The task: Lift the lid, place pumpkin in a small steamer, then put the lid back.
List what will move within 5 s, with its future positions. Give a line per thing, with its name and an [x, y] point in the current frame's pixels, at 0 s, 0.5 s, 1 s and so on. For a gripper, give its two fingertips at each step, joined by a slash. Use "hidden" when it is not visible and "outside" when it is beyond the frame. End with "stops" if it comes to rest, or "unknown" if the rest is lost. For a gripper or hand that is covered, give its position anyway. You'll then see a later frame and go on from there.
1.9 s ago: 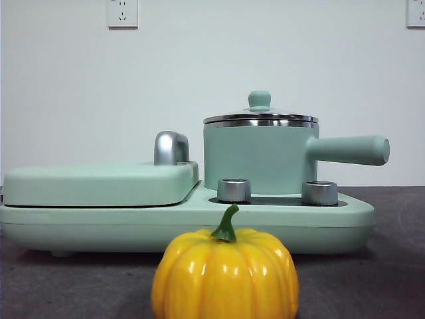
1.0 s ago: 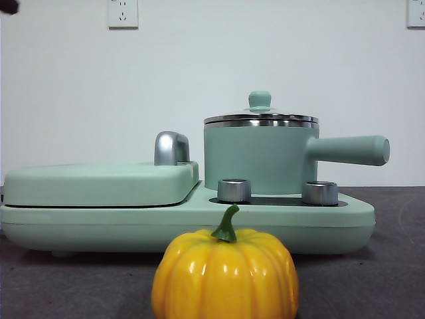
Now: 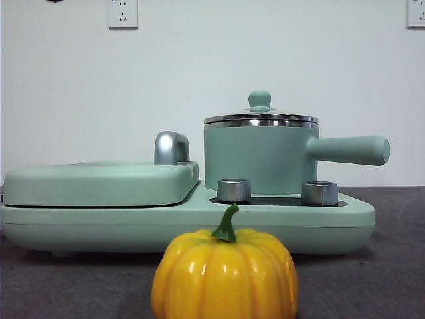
glass lid with green knob: [261, 113] [261, 113] [261, 113] [261, 113] [261, 113] [261, 113] [261, 113] [261, 113] [261, 113] [261, 113] [262, 85]
left gripper: [60, 0]/[83, 0] [53, 17]/[80, 0] [62, 38]/[94, 0] [112, 51]/[149, 9] [159, 67]/[198, 38] [199, 76]/[241, 54] [233, 88]/[275, 75] [242, 105]/[279, 96] [247, 107]/[277, 100] [251, 107]/[273, 105] [252, 76]/[273, 72]

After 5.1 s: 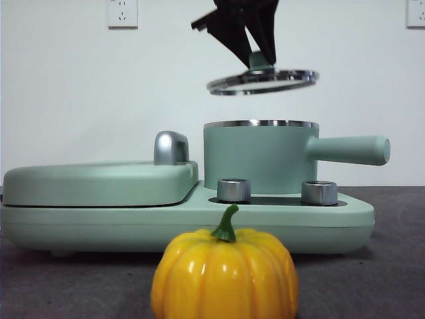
glass lid with green knob: [262, 78] [185, 54] [129, 31] [121, 31] [118, 32] stops
yellow-orange toy pumpkin: [225, 278] [225, 278] [225, 278] [225, 278] [227, 278] [216, 73] [273, 108] [263, 150] hidden hidden hidden
left gripper: [252, 68]/[273, 64] [175, 43]/[195, 40] [120, 20]/[140, 17] [112, 20]/[133, 18] [110, 21]/[131, 19] stops
right gripper: outside [316, 3]/[359, 37] [190, 134]/[274, 164] [168, 295]/[259, 267] [174, 318]/[256, 292] [176, 83]/[242, 90] [242, 120]/[293, 119] [233, 162]/[282, 162] [228, 165]/[283, 163] [220, 129]/[272, 130] [248, 18]/[306, 37]

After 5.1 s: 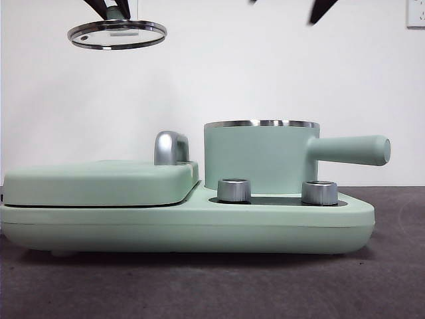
glass lid with green knob: [117, 31] [185, 20] [236, 61] [259, 96] [262, 106] [266, 112] [262, 113] stops
left gripper: [108, 21]/[129, 19] [171, 4]/[197, 3] [222, 46]/[248, 44] [245, 85]/[271, 82] [251, 97]/[275, 95] [254, 105]/[277, 103] [252, 107]/[274, 105] [246, 110]/[282, 105] [226, 68]/[278, 53] outside outside

